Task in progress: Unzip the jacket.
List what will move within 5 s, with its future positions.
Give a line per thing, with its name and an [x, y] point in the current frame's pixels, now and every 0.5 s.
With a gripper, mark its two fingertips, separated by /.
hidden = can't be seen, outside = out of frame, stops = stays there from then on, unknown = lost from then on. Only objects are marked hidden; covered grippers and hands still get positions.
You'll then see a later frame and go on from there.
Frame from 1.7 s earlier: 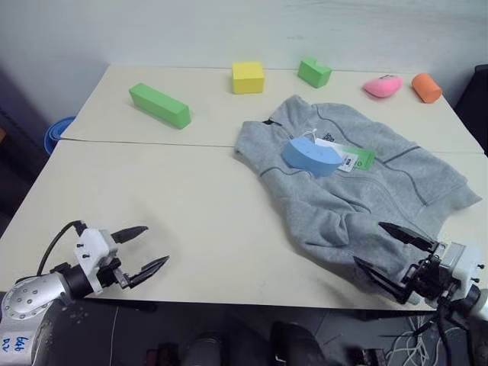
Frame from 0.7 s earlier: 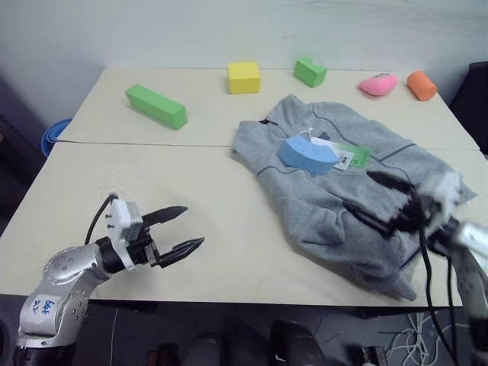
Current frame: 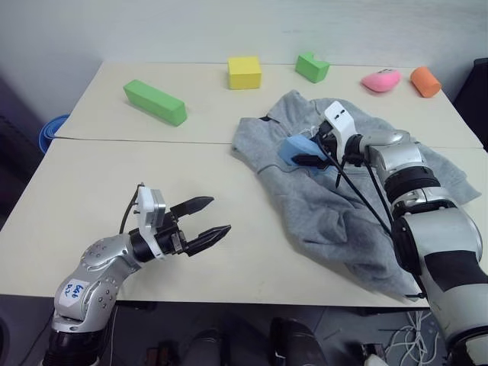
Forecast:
blue arch block: [307, 153] [388, 169] [469, 184] hidden hidden hidden hidden hidden hidden hidden hidden
gray zip-up jacket: [354, 187] [354, 187] [354, 187] [356, 186] [360, 185] [364, 184] [364, 184] [364, 186] [369, 188] [359, 191] [348, 193]
white and green paper tags: [341, 153] [341, 153] [341, 153] [343, 154] [348, 155] [352, 155] [351, 156] [351, 156] [358, 159] [345, 167] [333, 175]
left gripper: [214, 198]/[231, 226] [222, 204]/[237, 234] [229, 210]/[243, 242] [245, 199]/[256, 232] [265, 182]/[273, 215] [285, 166]/[291, 199] [285, 185]/[288, 202] [270, 203]/[272, 209] [263, 181]/[265, 204] [254, 192]/[255, 210] [246, 203]/[245, 215]
right gripper: [306, 141]/[291, 159] outside outside outside outside [347, 230]/[316, 253] [349, 245]/[330, 254] [353, 251]/[342, 256] [360, 261]/[348, 267] [366, 260]/[355, 267] [372, 259]/[362, 266]

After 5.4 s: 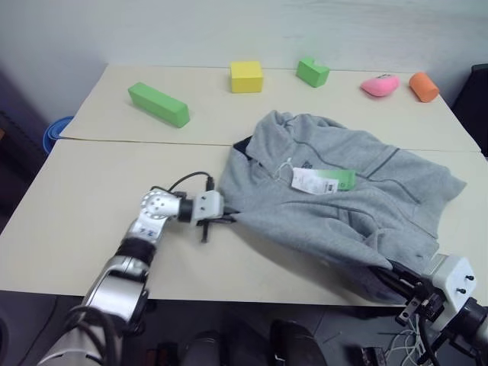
gray zip-up jacket: [340, 195] [317, 229] [320, 244] [317, 242] [316, 240] [317, 238] [315, 232] stops
white and green paper tags: [323, 181] [299, 223] [301, 230] [302, 230] [303, 229] [301, 223] [290, 199] [287, 204] [290, 205] [289, 201] [296, 189]
left gripper: [239, 212]/[237, 220] [222, 287]/[226, 294] [225, 290]/[224, 301] [211, 232]/[207, 265] [233, 197]/[235, 226] [235, 183]/[244, 197] [210, 176]/[220, 180] [203, 180]/[214, 194] [222, 191]/[226, 224] [230, 195]/[238, 225] [230, 196]/[240, 224]
right gripper: [377, 258]/[368, 266] [390, 290]/[385, 300] [423, 337]/[417, 349] [435, 287]/[419, 318] [425, 219]/[405, 233] [393, 189]/[378, 194] [391, 174]/[384, 188] [393, 193]/[375, 206] [287, 198]/[272, 232] [280, 177]/[264, 207] [291, 170]/[271, 194]

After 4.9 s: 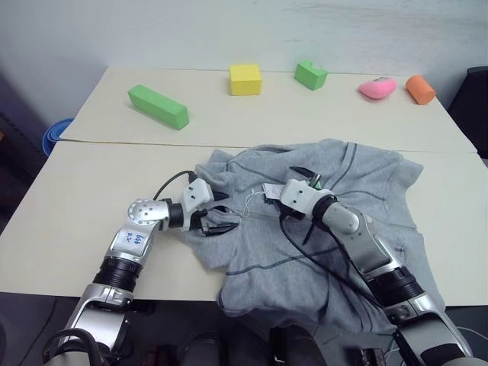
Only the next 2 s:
white and green paper tags: [293, 191] [306, 186] [384, 168] hidden hidden
left gripper: [230, 196]/[239, 224] [231, 197]/[241, 225] [231, 197]/[242, 225] [222, 204]/[232, 232] [214, 208]/[225, 234]
right gripper: [289, 168]/[264, 197] [298, 176]/[289, 187] [376, 159]/[371, 166] outside outside

